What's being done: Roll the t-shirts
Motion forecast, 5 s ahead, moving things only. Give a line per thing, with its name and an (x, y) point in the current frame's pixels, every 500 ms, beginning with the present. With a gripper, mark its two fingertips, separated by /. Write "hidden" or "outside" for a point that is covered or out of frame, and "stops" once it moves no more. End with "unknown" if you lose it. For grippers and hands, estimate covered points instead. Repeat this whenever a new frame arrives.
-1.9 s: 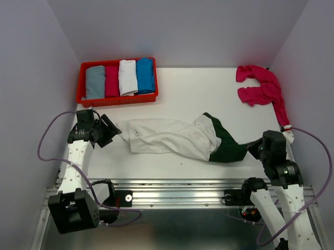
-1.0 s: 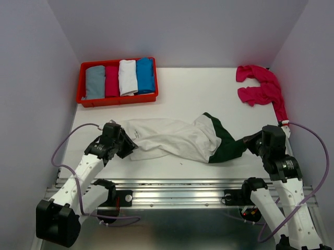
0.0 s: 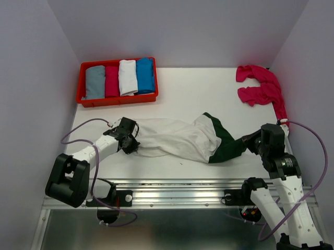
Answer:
white t-shirt with green sleeves: (184, 139) (184, 129) (185, 123) (182, 132) (180, 137) (180, 137) (180, 137) (184, 128) (184, 122) (185, 131) (183, 132)
robot's left gripper: (136, 149)/(136, 149) (116, 106)/(116, 106) (120, 106)/(120, 106) (122, 130)/(129, 126) (132, 142)/(135, 140) (140, 162)/(146, 157) (145, 162)/(149, 160) (123, 115)/(123, 115) (117, 104)/(117, 104) (129, 111)/(129, 111) (128, 114)/(136, 109)
robot's right gripper: (244, 136)/(244, 136) (269, 103)/(269, 103) (278, 100)/(278, 100) (268, 119)/(268, 119) (265, 120)/(265, 120) (264, 120)/(264, 120) (263, 120)/(263, 120) (266, 111)/(266, 111) (280, 98)/(280, 98) (257, 107)/(257, 107) (249, 114)/(249, 114)

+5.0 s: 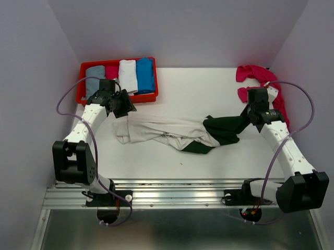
white t-shirt with green sleeves: (183, 132) (183, 132) (183, 132) (176, 121) (187, 112) (193, 107) (187, 121) (184, 126) stops
robot's left gripper: (128, 113)/(136, 110) (126, 118)/(133, 114) (130, 119)/(130, 119) (124, 82)/(124, 82) (114, 32)/(114, 32) (122, 94)/(122, 94) (127, 115)/(127, 115) (125, 119)/(133, 113) (130, 118)/(135, 115) (129, 123)/(134, 121) (131, 127)/(136, 125)
robot's right gripper: (249, 114)/(249, 114) (248, 114)/(248, 114) (247, 115)/(247, 115) (254, 99)/(254, 99) (302, 37)/(302, 37) (277, 113)/(277, 113) (258, 119)/(258, 119) (250, 116)/(250, 116) stops

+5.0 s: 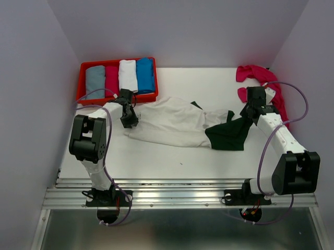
white t-shirt with green sleeves: (184, 126) (184, 126) (184, 126) (189, 119) (193, 99) (199, 83) (200, 90) (201, 98) (193, 113) (184, 128) (175, 143)
robot's left gripper: (132, 127)/(136, 125) (133, 126)/(134, 125) (134, 124)/(134, 124) (127, 96)/(127, 96) (117, 72)/(117, 72) (108, 42)/(108, 42) (106, 43)/(106, 43) (103, 48)/(103, 48) (100, 54)/(100, 54) (102, 61)/(102, 61) (112, 102)/(112, 102)
robot's right gripper: (248, 115)/(248, 115) (248, 116)/(248, 116) (247, 116)/(247, 116) (252, 107)/(252, 107) (278, 72)/(278, 72) outside outside outside outside outside (243, 67)/(243, 67)

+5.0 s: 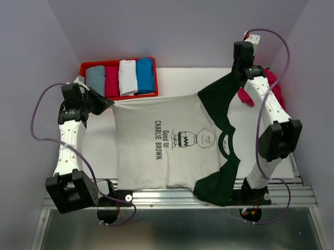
robot's left gripper: (112, 101)/(112, 101) (109, 108)/(109, 108) (107, 111)/(107, 111) (107, 110)/(107, 110) (108, 110)/(108, 110) (109, 113)/(109, 113) (109, 115)/(109, 115) (106, 125)/(112, 117) (108, 124)/(115, 118) (111, 138)/(117, 132) (116, 134)/(116, 134)
robot's right gripper: (244, 66)/(244, 66) (220, 71)/(220, 71) (218, 84)/(218, 84) (225, 96)/(225, 96) (228, 107)/(228, 107) (229, 116)/(229, 116) (229, 124)/(229, 124) (223, 136)/(232, 143) (223, 124)/(231, 128) (222, 136)/(231, 141) (221, 148)/(228, 152)

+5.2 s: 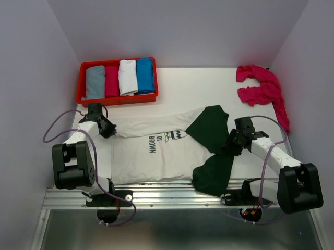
robot's left gripper: (115, 132)/(115, 132) (115, 132)/(115, 132) (114, 126)/(114, 126) (113, 122)/(113, 122) (113, 124)/(113, 124) (114, 125)/(114, 125) (110, 127)/(115, 123) (109, 130)/(113, 126) (115, 135)/(116, 135) (112, 136)/(117, 131) (116, 139)/(117, 137)
robot's right gripper: (222, 149)/(227, 152) (225, 150)/(225, 150) (230, 128)/(230, 128) (235, 119)/(235, 119) (234, 127)/(234, 127) (230, 136)/(230, 136) (228, 136)/(236, 140) (223, 134)/(229, 137) (222, 135)/(229, 139) stops

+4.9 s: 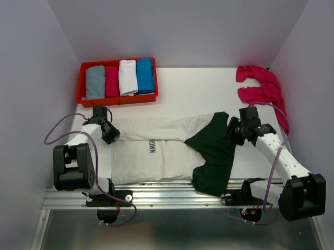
white t-shirt with green sleeves: (174, 151) (174, 151) (174, 151) (174, 151) (174, 151) (176, 141) (176, 137) stops
robot's left gripper: (115, 140)/(118, 137) (115, 136)/(115, 136) (115, 140)/(116, 139) (119, 133)/(124, 128) (126, 135)/(130, 131) (126, 124)/(131, 120) (123, 120)/(127, 117) (119, 118)/(124, 115) (119, 121)/(124, 117) stops
robot's right gripper: (221, 137)/(228, 140) (221, 137)/(228, 140) (221, 137)/(228, 140) (217, 132)/(223, 136) (212, 120)/(217, 122) (213, 104)/(218, 106) (217, 98)/(223, 101) (198, 134)/(204, 133) (198, 140)/(203, 139) (204, 134)/(210, 132) (205, 128)/(210, 127)

